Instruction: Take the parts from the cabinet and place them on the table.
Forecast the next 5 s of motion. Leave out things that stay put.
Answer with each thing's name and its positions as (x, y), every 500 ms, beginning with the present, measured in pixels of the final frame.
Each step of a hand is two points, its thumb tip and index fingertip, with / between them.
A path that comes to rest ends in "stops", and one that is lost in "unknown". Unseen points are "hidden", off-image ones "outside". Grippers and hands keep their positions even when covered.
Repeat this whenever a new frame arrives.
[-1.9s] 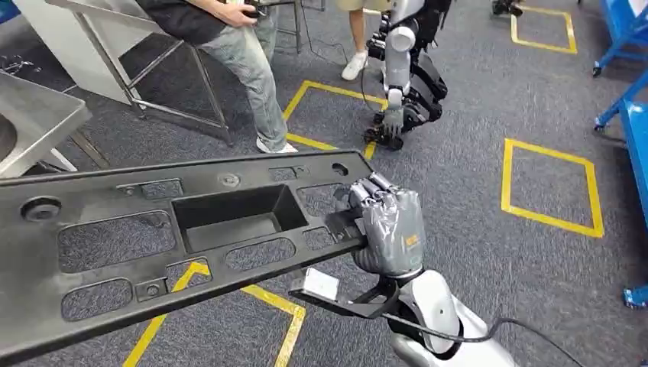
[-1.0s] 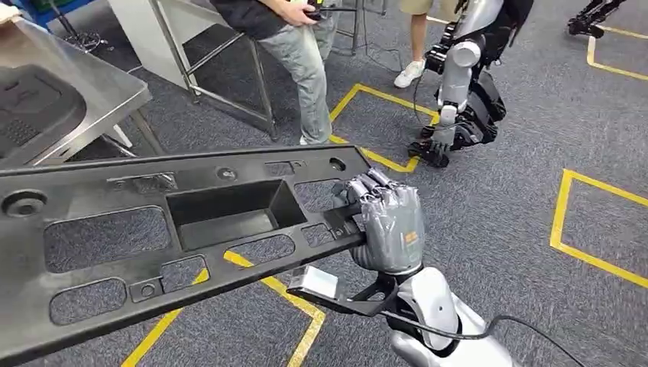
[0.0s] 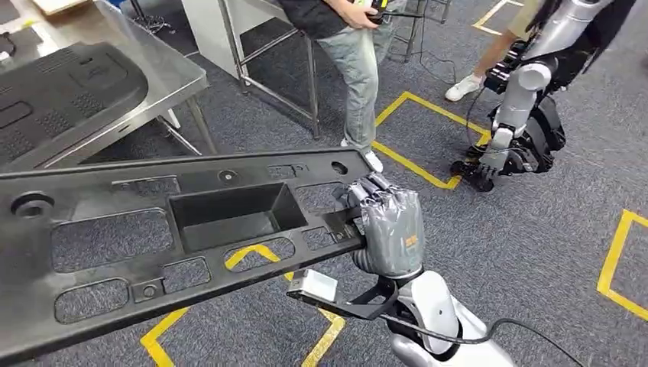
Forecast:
black plastic license plate bracket: (165, 242) (170, 241) (165, 240) (171, 244) (169, 244) (172, 241) (169, 241) (168, 240) (171, 239) (176, 235) (178, 232)

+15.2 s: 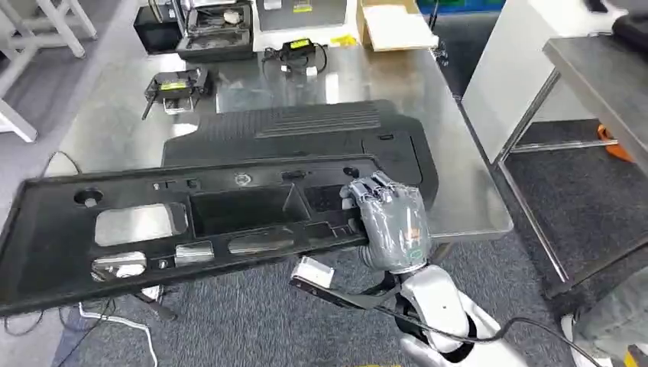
black plastic license plate bracket: (184, 225) (187, 221) (189, 219) (200, 187) (210, 156) (233, 129) (273, 111) (303, 119) (312, 138) (313, 143) (312, 143)
right hand: (340, 215)/(343, 192) (344, 213)/(347, 190) (344, 212)/(347, 189) (339, 185)/(342, 161) (334, 157)/(336, 134) (336, 135)/(339, 112) (350, 119)/(354, 96) (358, 126)/(363, 104) (344, 144)/(354, 115) (322, 156)/(336, 115) (304, 166)/(318, 114)

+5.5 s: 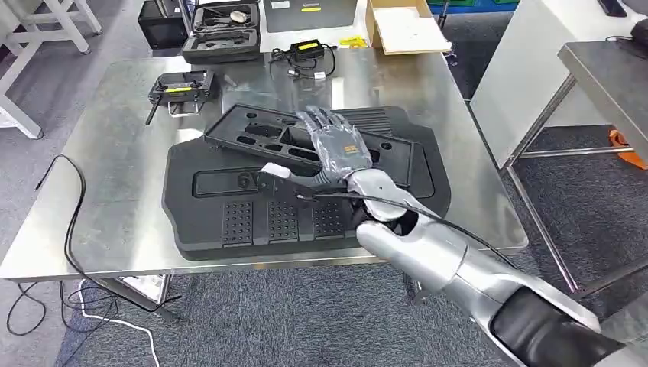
black plastic license plate bracket: (312, 143) (312, 143) (312, 143) (312, 143) (312, 143) (321, 145) (293, 143) (311, 136) (305, 129) (298, 119) (289, 105)
right hand: (287, 176)/(301, 114) (310, 158)/(340, 85) (326, 152)/(375, 75) (333, 152)/(403, 68) (341, 146)/(417, 61) (348, 147)/(424, 64) (343, 147)/(416, 62) (348, 153)/(418, 73) (346, 160)/(416, 81) (348, 164)/(421, 86) (358, 162)/(437, 85)

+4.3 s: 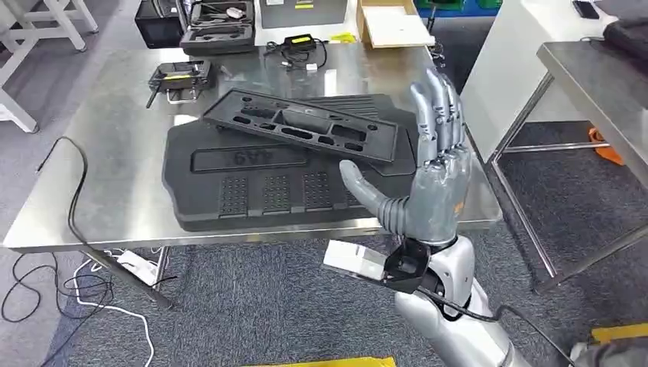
black plastic license plate bracket: (302, 125) (292, 111) (290, 98) (293, 87) (296, 75) (293, 61) (290, 52) (295, 42) (289, 34) (296, 24) (290, 15)
right hand: (344, 164)/(415, 86) (354, 163)/(431, 85) (359, 163)/(439, 85) (361, 163)/(442, 86) (362, 164)/(445, 86) (372, 160)/(457, 83) (364, 155)/(452, 76) (372, 155)/(460, 77) (367, 157)/(449, 80) stops

